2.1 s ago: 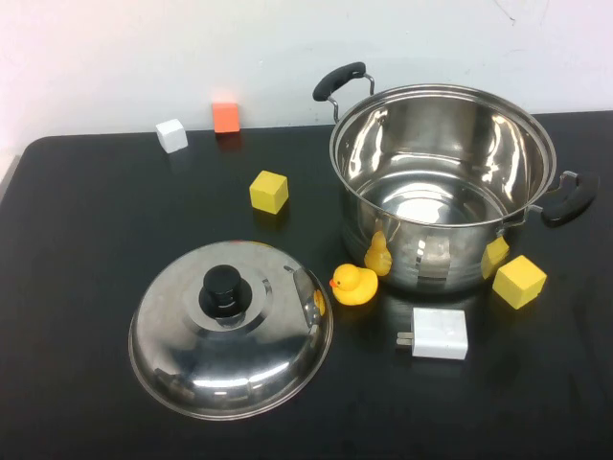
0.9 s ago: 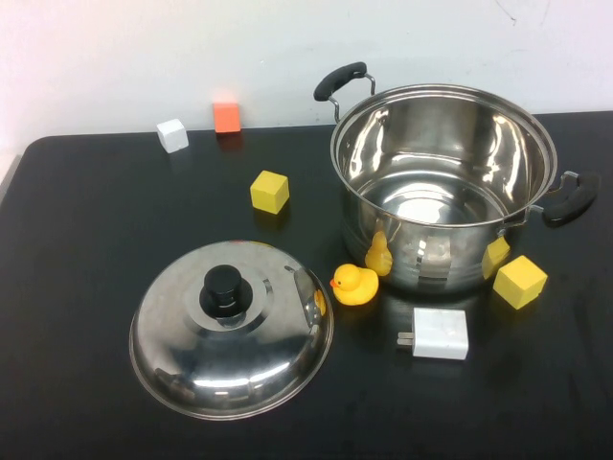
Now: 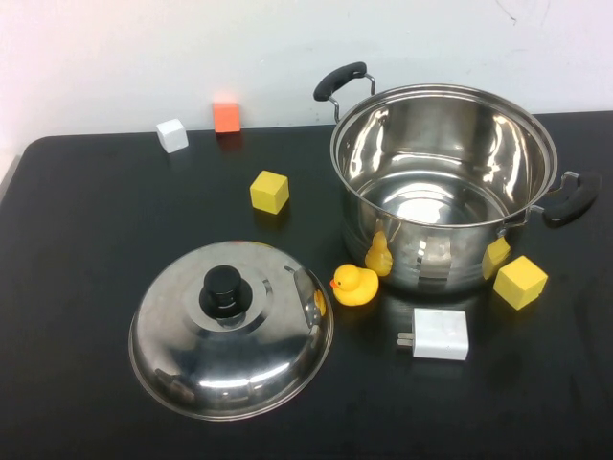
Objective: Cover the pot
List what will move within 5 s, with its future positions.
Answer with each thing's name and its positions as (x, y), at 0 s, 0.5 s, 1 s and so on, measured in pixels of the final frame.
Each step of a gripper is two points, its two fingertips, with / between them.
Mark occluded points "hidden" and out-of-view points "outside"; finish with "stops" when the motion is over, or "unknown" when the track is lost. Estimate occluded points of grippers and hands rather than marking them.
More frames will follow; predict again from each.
steel lid with black knob: (232, 329) (232, 329) (232, 329) (238, 330) (243, 325) (206, 223) (308, 104) (409, 87) (442, 135) (452, 153) (452, 152)
robot's left gripper: outside outside (144, 205)/(165, 214) (227, 269)/(265, 296) (233, 269)/(266, 281) (183, 186)/(215, 198) outside (439, 9)/(474, 17) (470, 76)/(502, 83) (484, 102)/(514, 114) (480, 93)/(511, 102)

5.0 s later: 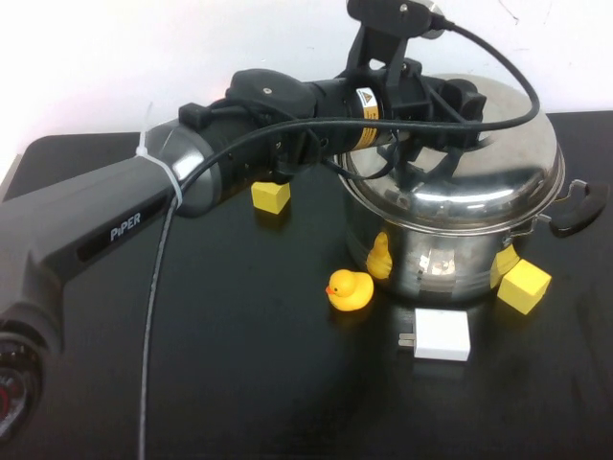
steel lid with black knob: (452, 152) (419, 96) (386, 40) (313, 8) (306, 42) (434, 105) (457, 138) (449, 148) (446, 148) (441, 146) (439, 146)
robot's left gripper: (480, 93)/(511, 102) (489, 72)/(520, 81) (473, 1)/(506, 17) outside outside (472, 53)/(513, 59) (489, 79)/(527, 88) (473, 89)/(509, 95) (471, 93)/(507, 96) (468, 101)/(504, 108) (465, 101)/(500, 108)

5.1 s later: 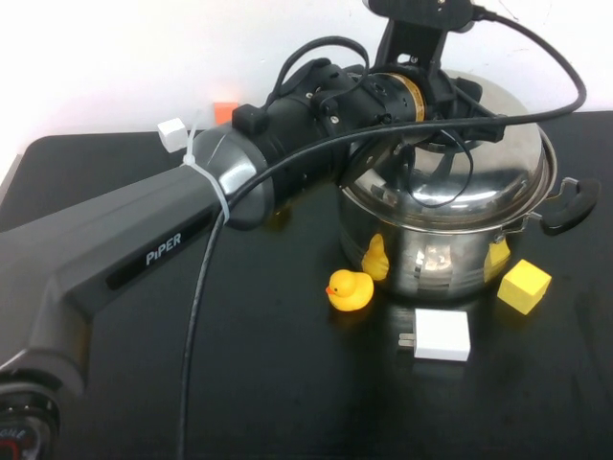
steel lid with black knob: (439, 147) (435, 151) (432, 156) (425, 159) (411, 159) (411, 158) (415, 156) (421, 152) (431, 142) (441, 120) (452, 81)
steel pot with black handles: (441, 191) (437, 193) (434, 196) (430, 197) (424, 195) (424, 195) (423, 192) (424, 191) (429, 188) stops
yellow rubber duck: (350, 290) (345, 293) (341, 296) (337, 298) stops
robot's left gripper: (464, 99)/(500, 106) (459, 101)/(495, 107) (453, 107)/(490, 112) (446, 106)/(487, 114) outside (426, 72)/(479, 83) (432, 95)/(484, 109) (447, 101)/(482, 108) (457, 91)/(492, 96) (478, 63)/(513, 71) (471, 53)/(507, 59)

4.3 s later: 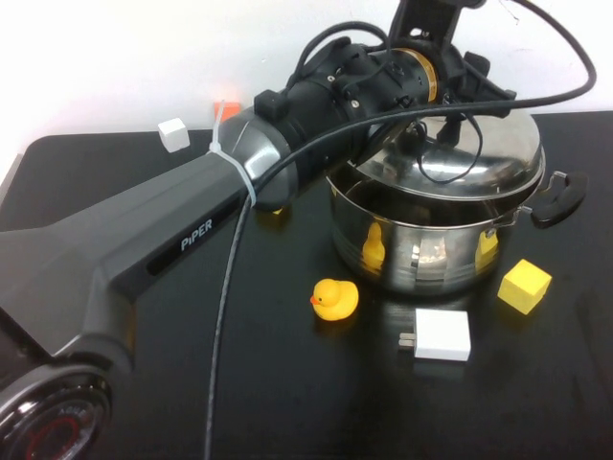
steel lid with black knob: (437, 135) (447, 96) (458, 57) (448, 92) (437, 126) (434, 153) (452, 153) (453, 150) (454, 148) (451, 149) (447, 149)
steel pot with black handles: (433, 186) (433, 186) (433, 186) (433, 186) (433, 186) (435, 188) (446, 194) (447, 194) (447, 194) (446, 193) (442, 191)
robot's left gripper: (477, 64)/(512, 72) (477, 63)/(512, 70) outside (457, 49)/(492, 58) (443, 58)/(476, 66) (463, 86)/(494, 98) (485, 74)/(517, 86) (479, 83)/(510, 96) (480, 79)/(512, 90) (474, 82)/(506, 94) (468, 86)/(500, 96)

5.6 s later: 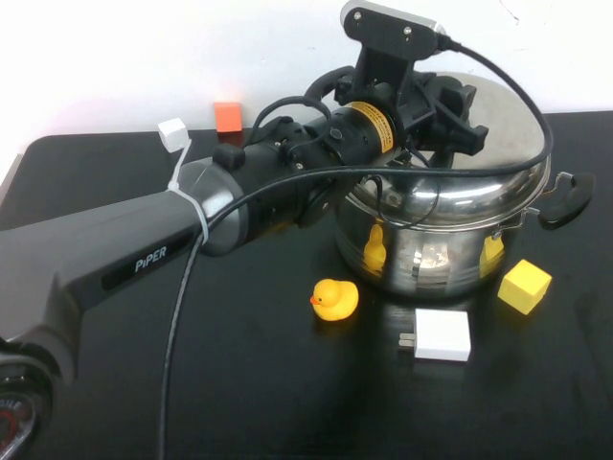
steel lid with black knob: (443, 149) (440, 149) (437, 149) (435, 149) (432, 149) stops
robot's left gripper: (466, 82)/(499, 90) (463, 88)/(495, 98) (461, 88)/(493, 97) (448, 87)/(497, 103) outside outside outside outside (4, 197)/(4, 197) outside outside

